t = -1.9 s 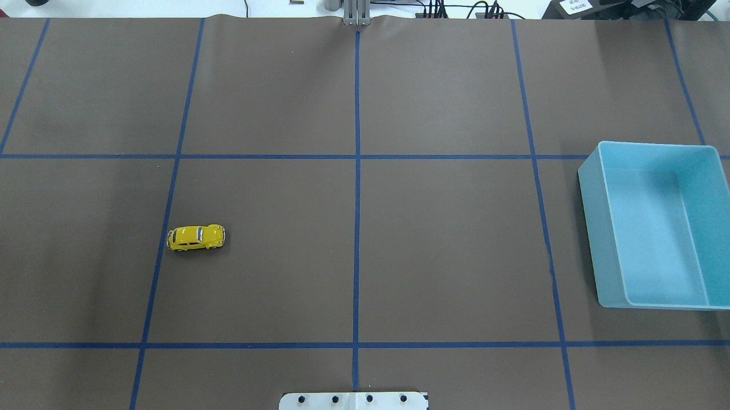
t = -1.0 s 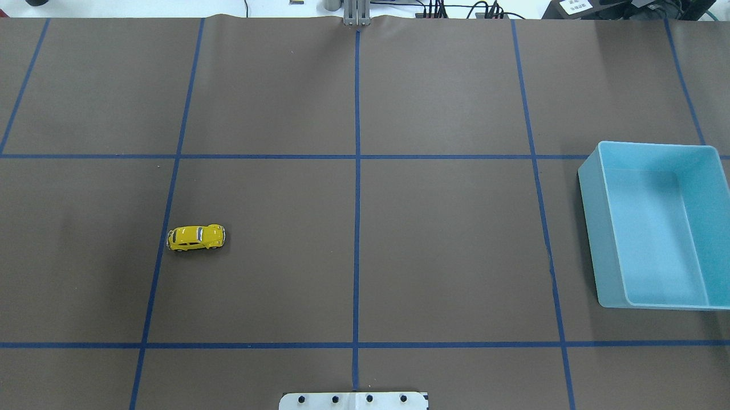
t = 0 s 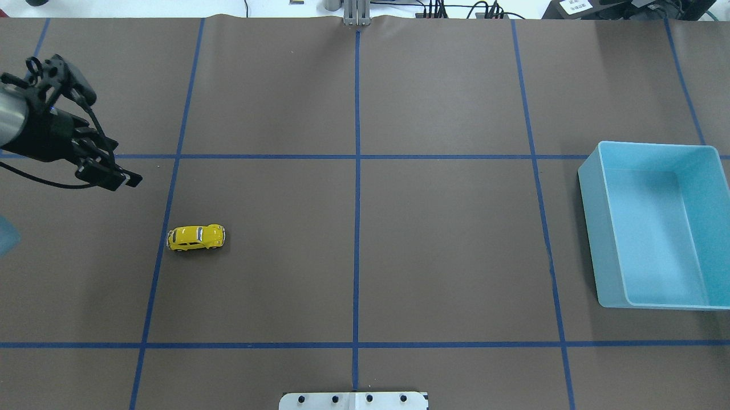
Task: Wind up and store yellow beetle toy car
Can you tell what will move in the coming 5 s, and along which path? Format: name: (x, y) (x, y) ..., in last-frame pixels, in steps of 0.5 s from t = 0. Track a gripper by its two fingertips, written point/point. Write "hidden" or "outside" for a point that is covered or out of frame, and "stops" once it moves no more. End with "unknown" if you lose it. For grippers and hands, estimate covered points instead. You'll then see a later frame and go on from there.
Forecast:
robot's left gripper: (116, 148)/(137, 180) (139, 161)/(143, 206) (175, 189)/(172, 234) (203, 210)/(203, 253) (213, 223)/(212, 264) (213, 225)/(212, 266) (214, 224)/(211, 265) (210, 219)/(207, 259) (211, 214)/(209, 253) (216, 219)/(216, 251) (215, 225)/(215, 248)

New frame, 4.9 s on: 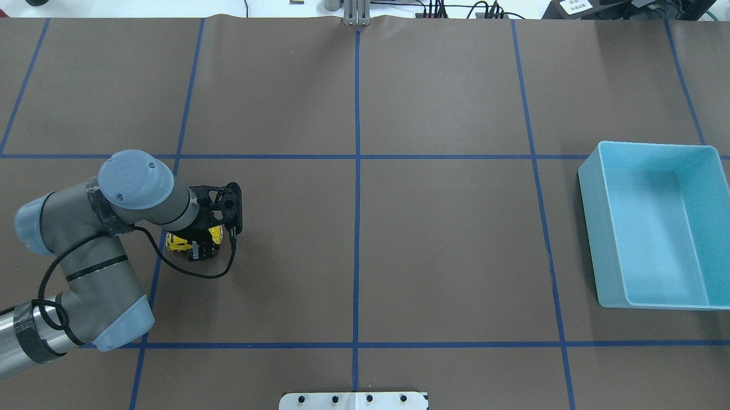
yellow beetle toy car: (195, 238) (199, 235) stops
robot's left gripper: (215, 225)/(215, 248) (219, 225)/(218, 247) (225, 221)/(221, 244) (219, 218)/(215, 240) (222, 216)/(218, 239) (229, 213)/(225, 236) (229, 217)/(227, 239) stops

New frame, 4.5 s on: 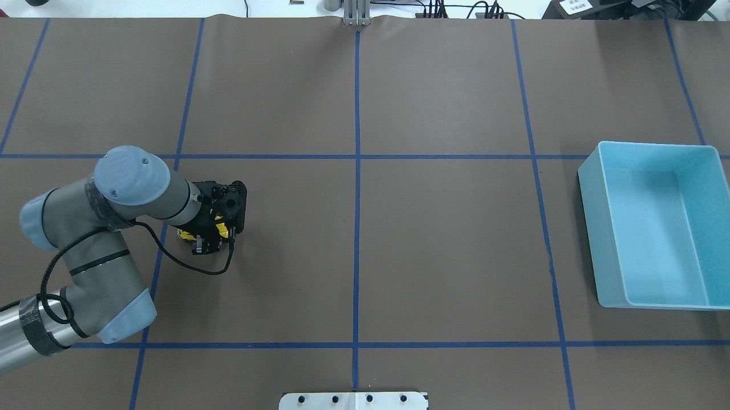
yellow beetle toy car: (205, 231) (202, 231) (199, 231) (196, 232) (191, 232) (186, 234) (182, 235) (178, 236) (173, 236) (168, 237) (163, 238)
robot's left gripper: (227, 218)/(224, 240) (225, 219)/(222, 241) (223, 219)/(221, 241) (220, 220)/(218, 242) (216, 220)/(213, 242) (211, 220)/(208, 242) (207, 223)/(204, 245) (204, 224)/(201, 246) (199, 224)/(196, 246) (193, 225)/(190, 247) (184, 227)/(181, 249)

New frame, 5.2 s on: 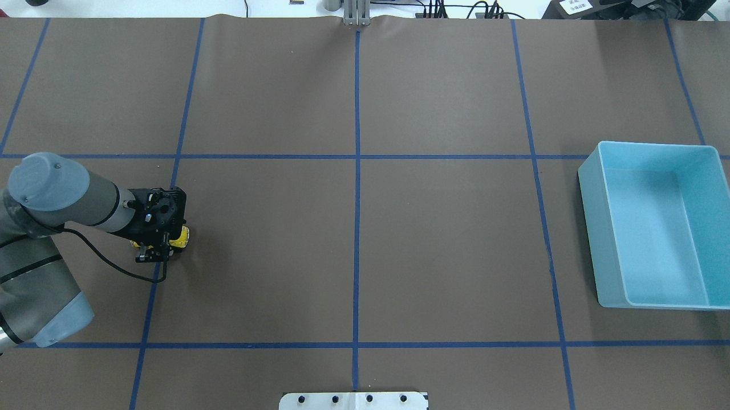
yellow beetle toy car: (161, 238) (223, 237) (326, 237) (381, 237) (392, 237) stops
robot's left gripper: (183, 225)/(179, 250) (178, 210)/(172, 250) (155, 192)/(151, 233) (73, 151)/(80, 191) outside outside outside outside outside outside outside
robot's right gripper: outside outside outside outside outside outside (608, 130)/(637, 103) (521, 183)/(535, 144) (455, 216)/(459, 174) (419, 244)/(421, 201) (400, 252)/(403, 209)

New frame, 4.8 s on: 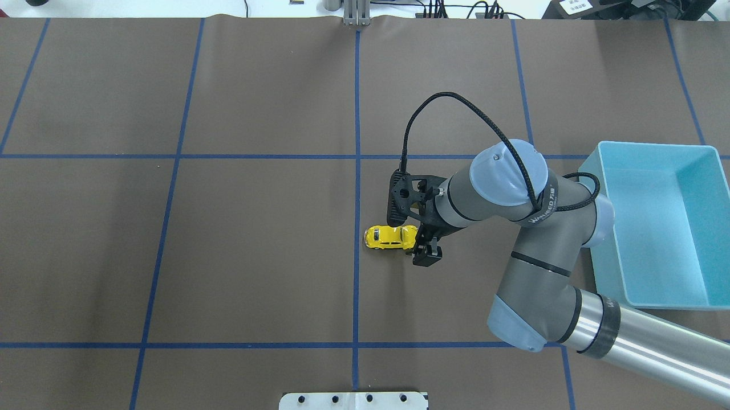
yellow beetle toy car: (392, 237) (392, 237) (392, 237) (387, 240) (404, 223) (472, 198) (571, 211) (669, 224) (683, 225) (669, 229) (659, 229)
robot's right gripper: (408, 253)/(410, 210) (390, 251)/(393, 210) (386, 259)/(390, 219) (381, 258)/(383, 236) (380, 240)/(383, 219) (467, 198)/(469, 175) (594, 213)/(590, 189) (673, 237)/(665, 214) (676, 237)/(668, 216) (664, 241)/(656, 221) (649, 245)/(642, 225)

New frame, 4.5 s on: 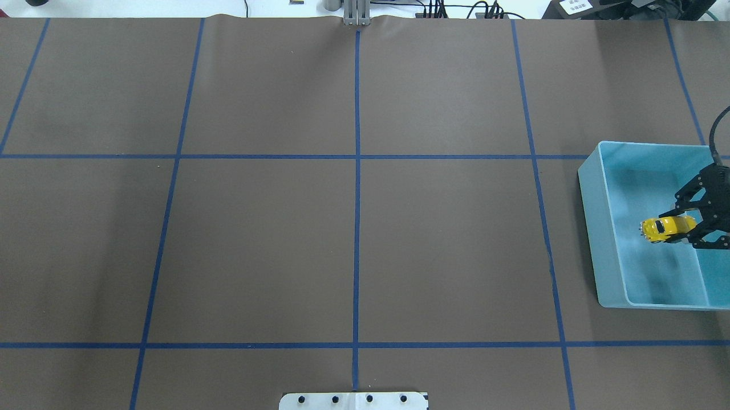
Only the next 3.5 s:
yellow beetle toy car: (668, 229) (659, 229) (650, 229) (640, 229) stops
robot's right gripper: (662, 241)/(655, 221) (648, 245)/(641, 225) (648, 249)/(635, 213) (684, 229)/(677, 188) (729, 160)/outside outside outside outside

